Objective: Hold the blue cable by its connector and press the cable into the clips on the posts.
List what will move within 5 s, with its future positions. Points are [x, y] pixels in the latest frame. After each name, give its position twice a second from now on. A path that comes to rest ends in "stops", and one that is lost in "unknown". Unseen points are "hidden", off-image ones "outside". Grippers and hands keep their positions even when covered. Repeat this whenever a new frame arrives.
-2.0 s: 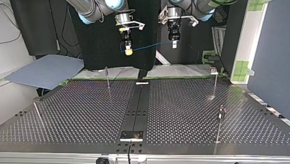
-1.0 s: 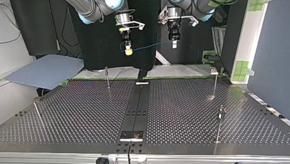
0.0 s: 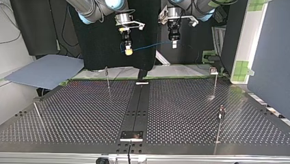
blue cable with connector: [164, 43] [164, 43] [164, 43] [164, 43] [165, 42] [165, 41] [166, 42] [166, 42] [166, 46] [165, 52] [169, 59]
robot's left gripper: [175, 47] [175, 47] [175, 47] [175, 47] [175, 47] [175, 47] [175, 44] [176, 46] [176, 51] [178, 55] [186, 60]
robot's right gripper: [130, 52] [130, 52] [130, 52] [130, 52] [132, 48] [132, 46] [132, 46] [133, 46] [129, 54] [127, 64] [123, 75]

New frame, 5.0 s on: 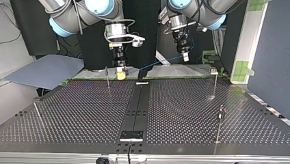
blue cable with connector: [169, 59] [173, 64] [177, 65] [182, 66] [186, 68] [193, 77] [199, 84] [203, 92] [201, 97] [202, 100] [201, 104]
robot's left gripper: [186, 60] [197, 68] [203, 71] [207, 79] [216, 85] [224, 91] [234, 98] [242, 106] [238, 108] [241, 111] [240, 118]
robot's right gripper: [123, 75] [125, 74] [130, 82] [136, 85] [140, 89] [147, 94] [154, 99] [155, 100] [152, 101] [151, 101] [147, 103]

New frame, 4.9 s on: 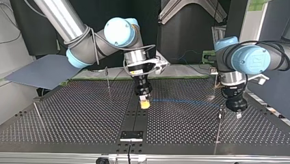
blue cable with connector: [201, 102] [200, 110] [200, 112] [201, 111] [201, 111] [200, 111] [200, 112] [200, 114] [200, 116] stops
robot's left gripper: [240, 117] [245, 125] [245, 130] [245, 132] [235, 130] [237, 129] [239, 123] [231, 109] [228, 95] [232, 97] [225, 97]
robot's right gripper: [148, 103] [139, 106] [137, 111] [138, 119] [140, 122] [140, 120] [139, 120] [139, 120] [138, 120] [134, 118] [134, 118]

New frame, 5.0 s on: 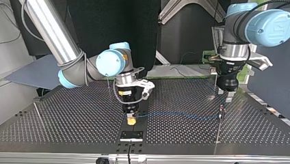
robot's left gripper: [225, 97] [224, 99] [225, 101] [225, 100] [223, 100] [208, 103] [195, 108] [203, 117] [201, 122] [203, 126] [207, 125]

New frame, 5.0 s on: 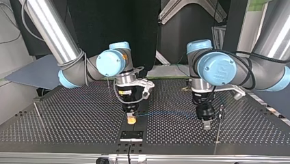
blue cable with connector: [200, 117] [199, 116] [198, 109] [197, 104] [196, 99] [196, 94] [195, 90] [194, 86] [192, 87] [190, 85] [190, 81]
robot's left gripper: [207, 125] [205, 124] [199, 117] [186, 103] [171, 90] [162, 75] [162, 72] [162, 71] [162, 69] [157, 67] [150, 64]
robot's right gripper: [134, 117] [134, 117] [134, 111] [134, 103] [131, 96] [126, 89] [124, 82] [121, 74] [119, 61] [112, 49] [106, 39]

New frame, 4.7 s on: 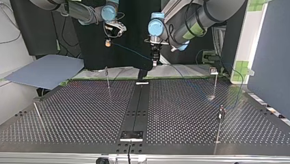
blue cable with connector: [189, 83] [190, 80] [190, 76] [189, 76] [188, 66] [187, 62] [185, 61] [184, 62] [182, 65] [180, 68] [177, 69]
robot's left gripper: [155, 65] [148, 61] [144, 54] [142, 49] [138, 54] [132, 53] [127, 53] [122, 57] [121, 57] [116, 65] [115, 69]
robot's right gripper: [110, 43] [104, 40] [98, 46] [100, 50] [98, 53] [99, 56] [99, 60] [96, 63] [93, 64] [88, 64] [83, 67]

